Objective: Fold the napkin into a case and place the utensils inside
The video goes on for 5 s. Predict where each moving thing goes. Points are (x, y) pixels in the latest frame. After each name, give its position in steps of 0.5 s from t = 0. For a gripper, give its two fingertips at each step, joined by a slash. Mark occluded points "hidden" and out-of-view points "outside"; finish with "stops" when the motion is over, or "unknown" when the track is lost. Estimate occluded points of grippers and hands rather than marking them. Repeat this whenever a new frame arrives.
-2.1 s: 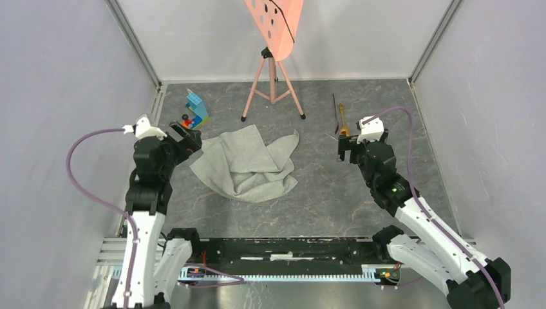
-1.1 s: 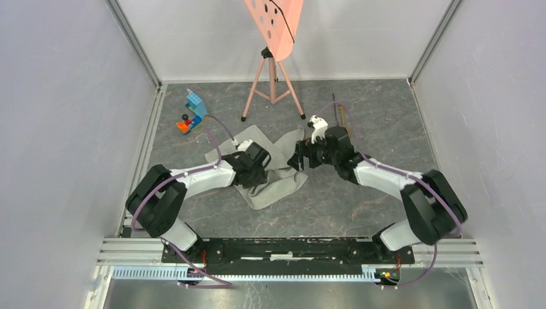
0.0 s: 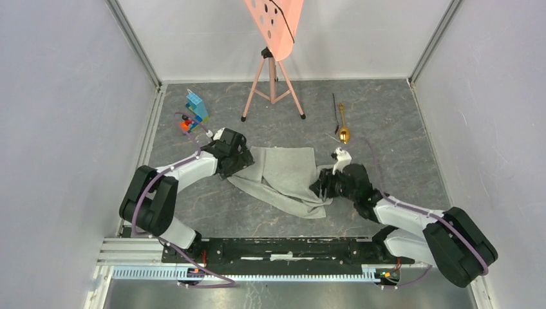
grey cloth napkin: (283, 178) (284, 178) (283, 178) (283, 178) (283, 176) (275, 164) (252, 160) (256, 167) (265, 167) stops
robot's left gripper: (231, 173)/(250, 163) (220, 159)/(240, 151) (212, 166)/(230, 160) (211, 170)/(228, 163) (218, 165)/(224, 163) (202, 138)/(202, 138) (143, 128)/(143, 128) (177, 100)/(177, 100) (210, 98)/(217, 97) (202, 154)/(224, 145) (198, 188)/(214, 174)
robot's right gripper: (310, 186)/(320, 183) (303, 136)/(320, 136) (307, 146)/(322, 145) (306, 149)/(318, 148) (310, 148)/(310, 148) (324, 129)/(324, 129) (341, 136)/(341, 136) (331, 90)/(331, 90) (318, 102)/(327, 101) (301, 144)/(314, 141) (302, 183)/(314, 177)

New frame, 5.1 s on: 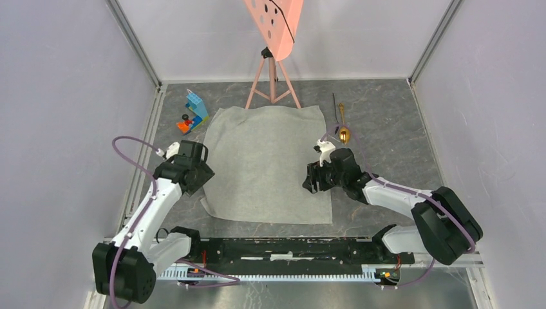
robot's left gripper: (196, 188)/(209, 176) (197, 207)/(202, 201) (205, 201)/(205, 201) (196, 204)/(196, 204) (199, 204)/(199, 204) (202, 205)/(202, 205) (201, 205)/(201, 205) (199, 205)/(199, 205) (201, 216)/(209, 204) (197, 222)/(207, 208) (197, 224)/(204, 212)
robot's right gripper: (303, 185)/(315, 179) (305, 187)/(316, 182) (305, 188)/(316, 183) (309, 189)/(318, 185) (313, 198)/(334, 194) (321, 218)/(337, 221) (324, 220)/(335, 224) (335, 218)/(335, 218) (336, 217)/(346, 218) stops

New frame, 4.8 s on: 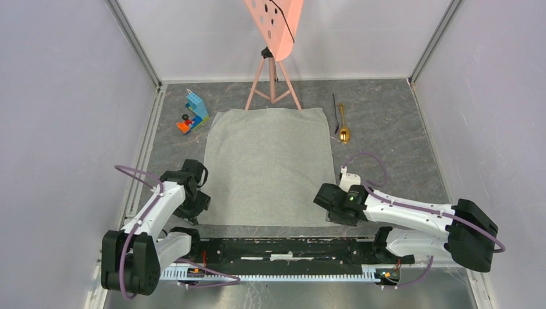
grey cloth napkin: (269, 168) (269, 168) (269, 168) (269, 168) (269, 168) (266, 163) (254, 167) (239, 188) (254, 190) (268, 166) (267, 168)
robot's left gripper: (196, 223)/(204, 210) (200, 219)/(202, 213) (202, 215)/(202, 215) (202, 215)/(202, 215) (202, 215)/(202, 215) (198, 200)/(198, 200) (173, 177)/(173, 177) (128, 165)/(128, 165) (177, 99)/(177, 99) (219, 110)/(219, 110) (213, 119)/(213, 119)
robot's right gripper: (333, 218)/(345, 220) (330, 216)/(343, 220) (332, 221)/(344, 225) (331, 220)/(343, 225) (335, 221)/(338, 222) (333, 200)/(333, 200) (331, 166)/(331, 166) (364, 156)/(364, 156) (342, 110)/(342, 110) (334, 111)/(334, 111) (321, 116)/(321, 116)

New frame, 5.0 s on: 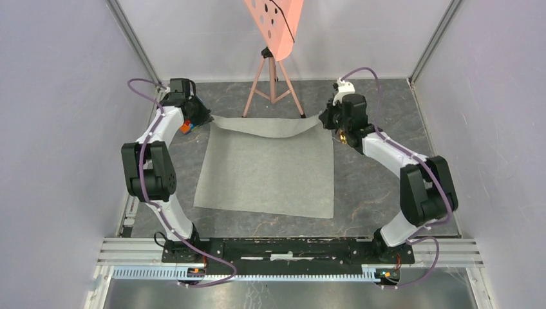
grey cloth napkin: (267, 168) (265, 178) (265, 181) stops
robot's left gripper: (213, 119)/(213, 119) (208, 170)/(208, 170) (202, 187)/(202, 187) (198, 196)/(198, 196) (196, 198)/(196, 198) (197, 199)/(197, 199) (197, 200)/(197, 200) (197, 200)/(197, 200) (192, 203)/(201, 195) (195, 184)/(210, 168) (212, 170)/(225, 156)
robot's right gripper: (321, 117)/(321, 117) (319, 164)/(319, 164) (324, 182)/(324, 182) (325, 197)/(325, 197) (325, 203)/(325, 203) (325, 207)/(325, 207) (325, 208)/(325, 208) (325, 208)/(325, 208) (326, 212)/(327, 212) (322, 205)/(340, 202) (322, 173)/(337, 170)

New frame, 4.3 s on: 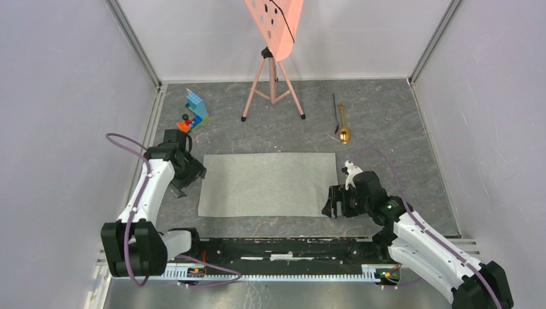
grey cloth napkin: (269, 185) (268, 183) (268, 180) (267, 178) (267, 178) (265, 175) (264, 174) (265, 174) (265, 174) (265, 174) (279, 175)
robot's left gripper: (186, 194)/(202, 178) (209, 170)/(223, 156) (215, 168)/(227, 154) (213, 157)/(224, 143) (212, 148)/(224, 133) (206, 150)/(217, 133) (211, 144)/(223, 128) (207, 142)/(221, 127) (218, 132)/(237, 123) stops
robot's right gripper: (322, 212)/(340, 209) (322, 188)/(339, 184) (321, 164)/(330, 163) (318, 150)/(325, 150) (313, 144)/(325, 142) (317, 147)/(327, 146) (308, 146)/(321, 144) (314, 147)/(334, 143) (320, 168)/(339, 168) (323, 178)/(338, 176) (331, 177)/(331, 177)

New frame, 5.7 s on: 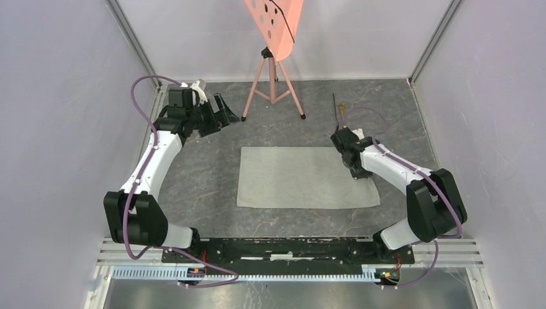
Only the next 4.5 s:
grey cloth napkin: (306, 178) (306, 178) (286, 179) (282, 179) stops
robot's right gripper: (370, 175)/(370, 175) (359, 162)/(359, 162) (287, 170)/(287, 170) (272, 172)/(272, 172) (269, 174)/(269, 174) (266, 175)/(266, 175) (263, 175)/(263, 175) stops

